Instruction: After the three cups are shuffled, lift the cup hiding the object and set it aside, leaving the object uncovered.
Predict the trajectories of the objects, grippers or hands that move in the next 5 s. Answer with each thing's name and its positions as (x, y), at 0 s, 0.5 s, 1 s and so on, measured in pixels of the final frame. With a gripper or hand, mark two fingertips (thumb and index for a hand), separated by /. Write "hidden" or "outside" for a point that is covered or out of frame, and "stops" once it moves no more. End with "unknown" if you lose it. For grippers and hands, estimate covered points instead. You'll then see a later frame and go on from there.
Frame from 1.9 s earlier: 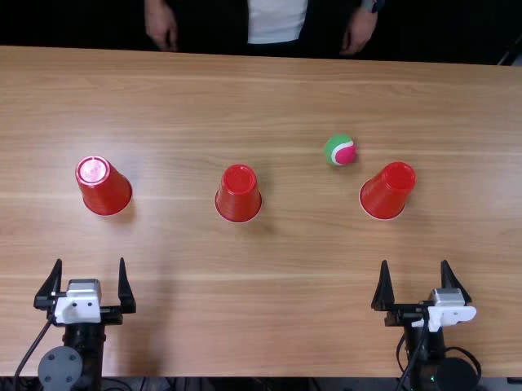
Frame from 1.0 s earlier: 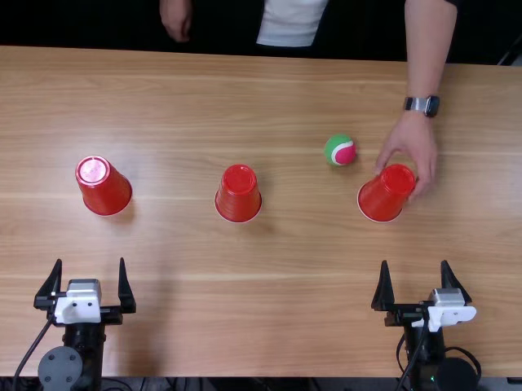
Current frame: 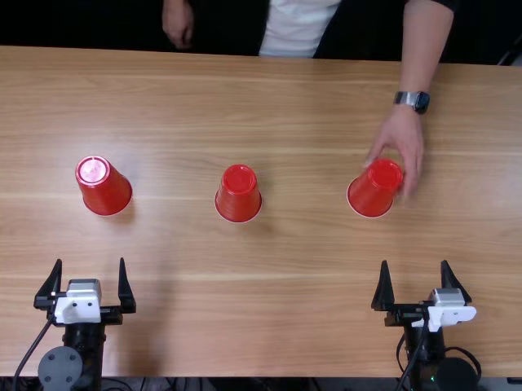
red plastic cup: (374, 188) (374, 190) (303, 173) (251, 182) (235, 189) (238, 187) (238, 187) (201, 166) (122, 167) (109, 178) (109, 179)
red plastic cup: (238, 194) (238, 194) (308, 226) (358, 201) (375, 180) stops
red plastic cup: (104, 186) (104, 186) (104, 186) (104, 186) (104, 186) (104, 186) (104, 186) (136, 223) (226, 205) (240, 185) (240, 183)
hand on the left: (188, 42)/(181, 48) (227, 129)/(227, 148) (310, 181)/(311, 204) (364, 165)/(365, 185) (369, 126)/(377, 142) (228, 108)/(220, 129) (124, 128)/(110, 153) (137, 180)/(133, 205) (220, 164)/(231, 182) (235, 121)/(249, 138) (160, 38)/(169, 46)
hand on the right: (365, 165)/(405, 195) (364, 147)/(379, 176) (312, 118)/(317, 150) (257, 134)/(253, 157) (246, 128)/(236, 147) (328, 125)/(335, 150) (297, 126)/(299, 156) (213, 115)/(206, 143) (124, 122)/(113, 144) (106, 106)/(93, 123) (302, 54)/(305, 62)

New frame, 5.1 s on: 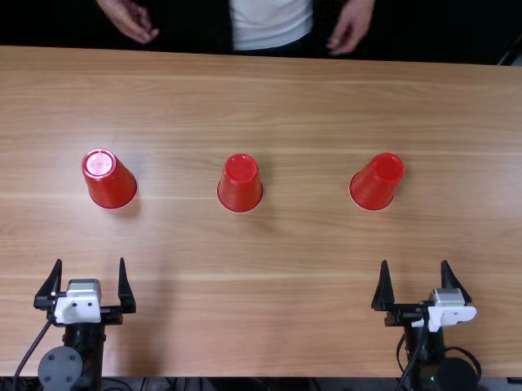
hand on the left: (149, 26)/(157, 33) (182, 27)/(181, 33) (190, 27)/(187, 34) (189, 30)/(186, 38) (186, 33)/(183, 40) (187, 37)/(183, 44) (186, 32)/(182, 38) (187, 35)/(182, 41) (188, 39)/(182, 44) (189, 42)/(183, 46) (189, 44)/(183, 47)
hand on the right: (330, 46)/(336, 53) (352, 48)/(358, 54) (362, 47)/(365, 53) (359, 49)/(363, 53) (355, 51)/(360, 56) (357, 54)/(362, 59) (362, 54)/(365, 59) (361, 53)/(364, 57) stops
robot's left gripper: (63, 260)/(122, 259) (63, 260)/(122, 259) (63, 259)/(122, 259) (39, 241)/(107, 242) (26, 239)/(98, 240) (30, 227)/(101, 230) (38, 225)/(106, 226) (49, 187)/(113, 186) (57, 168)/(117, 165) (70, 167)/(125, 164) (78, 170)/(130, 168)
robot's right gripper: (385, 260)/(442, 259) (385, 260)/(442, 259) (395, 258)/(456, 258) (418, 247)/(487, 247) (419, 229)/(487, 228) (406, 225)/(467, 224) (399, 227)/(458, 227) (399, 226)/(458, 225) (393, 228)/(452, 226) stops

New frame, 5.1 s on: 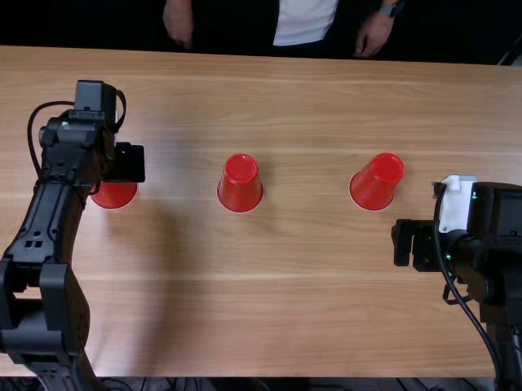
red plastic cup: (109, 179) (112, 181) (115, 182) (58, 160) (42, 220) (46, 247) stops
robot's left gripper: (78, 170)/(130, 168) (86, 170)/(126, 168) (88, 170)/(120, 169) (30, 156)/(67, 146) (10, 217)/(45, 203) (13, 244)/(56, 227) (5, 244)/(58, 223) (36, 187)/(98, 173) (74, 201)/(136, 196) (56, 225)/(120, 217) (39, 259)/(100, 243)
robot's right gripper: (393, 229)/(452, 227) (393, 229)/(452, 227) (393, 229)/(451, 227) (392, 234)/(450, 232) (395, 236)/(454, 234) (394, 243)/(453, 241) (394, 243)/(453, 241) (394, 243)/(453, 241) (394, 241)/(453, 239) (393, 257)/(453, 255) (399, 256)/(461, 253)

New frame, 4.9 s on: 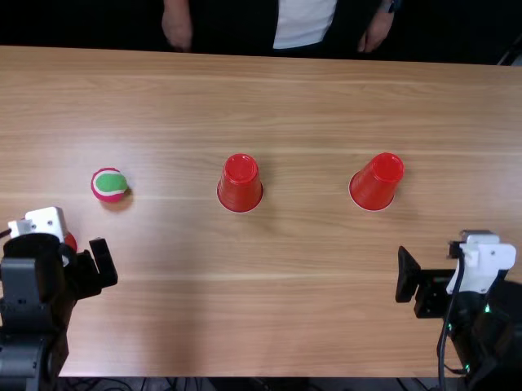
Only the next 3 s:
hand on the left: (188, 47)/(182, 51) (190, 47)/(183, 51) (192, 47)/(184, 51) (192, 48)/(185, 51) (193, 47)/(186, 50) (197, 45)/(191, 48) (204, 42)/(199, 45)
hand on the right: (360, 48)/(365, 51) (362, 48)/(367, 51) (364, 48)/(368, 51) (362, 50)/(366, 53) (364, 51)/(367, 55) (370, 53)/(375, 57) (380, 56)/(387, 60)
robot's left gripper: (38, 255)/(100, 239) (48, 277)/(105, 262) (53, 257)/(108, 244) (43, 268)/(96, 253) (56, 265)/(112, 258) (67, 262)/(123, 261) (67, 262)/(123, 261)
robot's right gripper: (401, 247)/(463, 244) (382, 278)/(440, 272) (385, 259)/(445, 253) (382, 260)/(441, 255) (379, 261)/(436, 256) stops

